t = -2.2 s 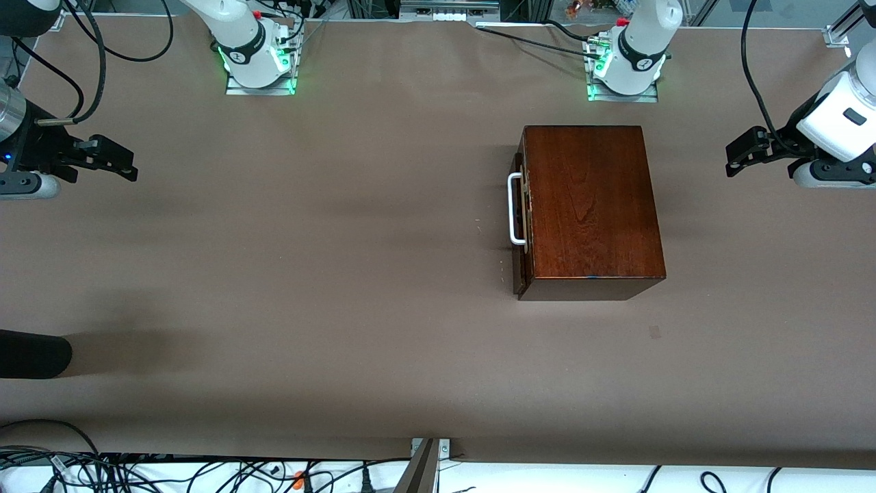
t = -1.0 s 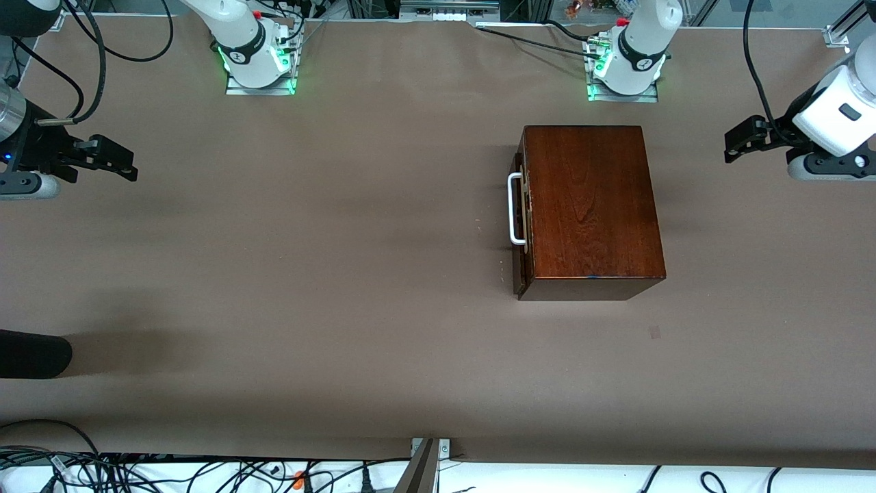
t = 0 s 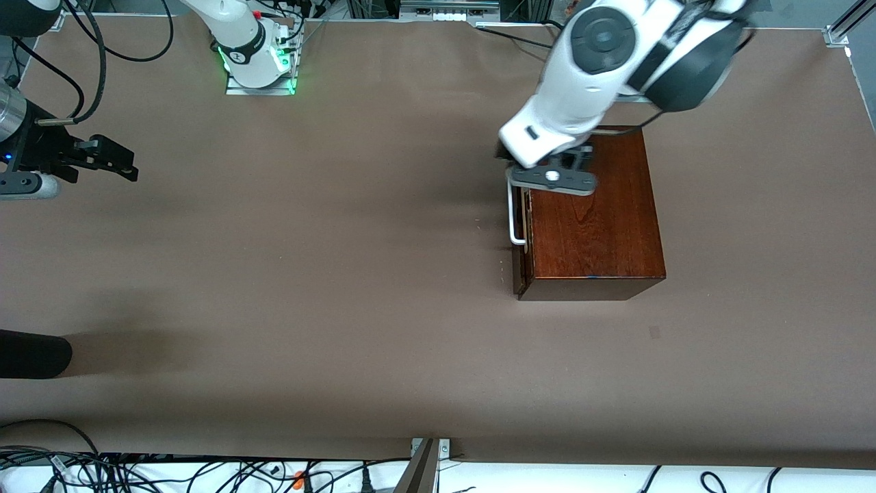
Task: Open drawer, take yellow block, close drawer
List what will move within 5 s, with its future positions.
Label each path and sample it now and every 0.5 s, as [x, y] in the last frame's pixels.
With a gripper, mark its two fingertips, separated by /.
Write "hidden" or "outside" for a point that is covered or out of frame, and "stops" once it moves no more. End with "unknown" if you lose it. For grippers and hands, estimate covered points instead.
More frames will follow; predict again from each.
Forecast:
robot's left gripper: [512, 165]/[559, 172] [472, 178]/[514, 184] [482, 187]/[523, 189] [479, 195]/[518, 197] [481, 204]/[519, 205] [475, 202]/[512, 203] [469, 205]/[506, 205] [444, 206]/[481, 205] [436, 204]/[473, 204] [431, 201]/[469, 202] [454, 179]/[498, 181]

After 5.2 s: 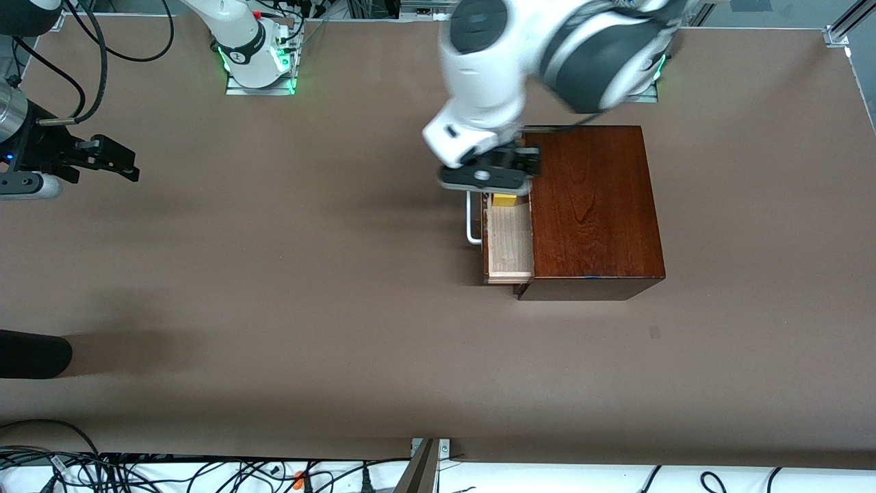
robot's left gripper: [470, 176]/[519, 180] [593, 186]/[650, 195] [685, 181]/[744, 193] [723, 180]/[778, 187] [715, 165]/[769, 172] stops
robot's right gripper: [79, 177]/[134, 176] [110, 178]/[164, 172] [242, 182]/[287, 164] [389, 164]/[422, 132] [483, 188]/[499, 156] [501, 208]/[507, 174] [503, 216]/[506, 183] [503, 216]/[506, 183] [502, 216]/[505, 184] [501, 214]/[503, 195] [501, 209]/[504, 190]

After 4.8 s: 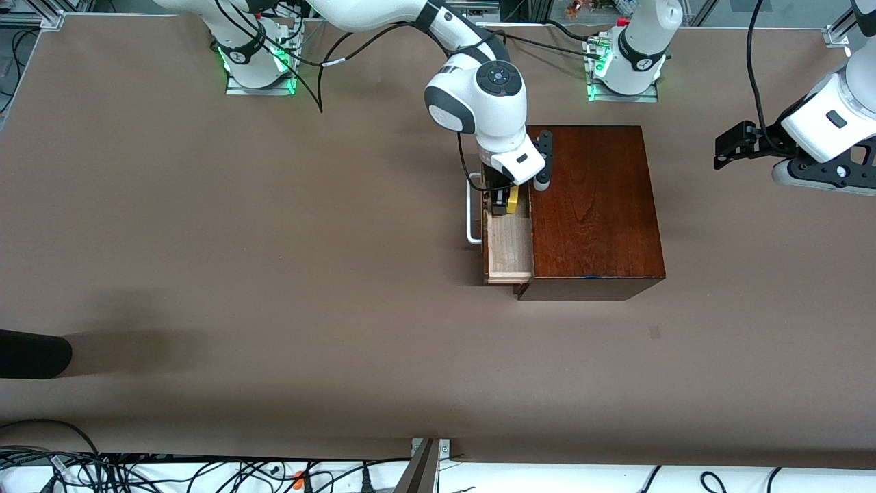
wooden drawer with white handle: [504, 211] [504, 211] [504, 211] [504, 211] [504, 211] [504, 211] [504, 211] [506, 211] [514, 211] [520, 211] [521, 211]
yellow block: [508, 199] [477, 202] [445, 206] [323, 250] [255, 261] [246, 257] [253, 252] stops
robot's left gripper: [717, 165]/[772, 173] [717, 165]/[771, 173] [711, 166]/[765, 174] [644, 177]/[691, 192] [561, 186]/[602, 208] [459, 164]/[482, 202] [418, 165]/[421, 204] [450, 187]/[448, 223] [479, 193]/[478, 230] [498, 192]/[499, 230] [502, 193]/[502, 231]
robot's right gripper: [502, 213]/[504, 194] [505, 194]/[509, 173] [436, 218]/[448, 196] [298, 261]/[320, 239] [230, 268]/[252, 253] [236, 257]/[258, 252] [247, 256]/[268, 255] [247, 252]/[271, 250] [219, 247]/[257, 243] [170, 208]/[212, 203] [129, 186]/[178, 179]

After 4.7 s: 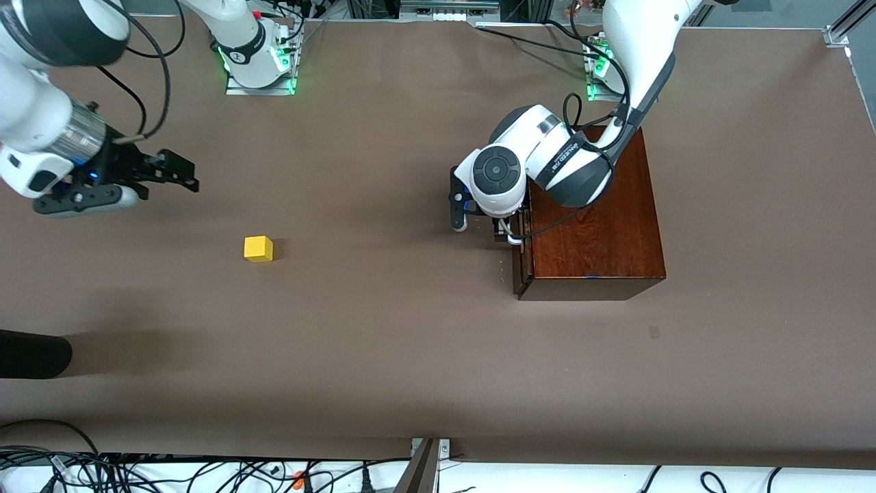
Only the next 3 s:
robot's left gripper: [500, 192]/[501, 230] [501, 192]/[502, 231] [491, 171]/[500, 211] [553, 169]/[585, 208] [657, 195]/[713, 219] [711, 184]/[767, 185] [723, 177]/[780, 178]
robot's right gripper: [148, 194]/[194, 188] [119, 180]/[171, 173] [108, 179]/[162, 172] stops

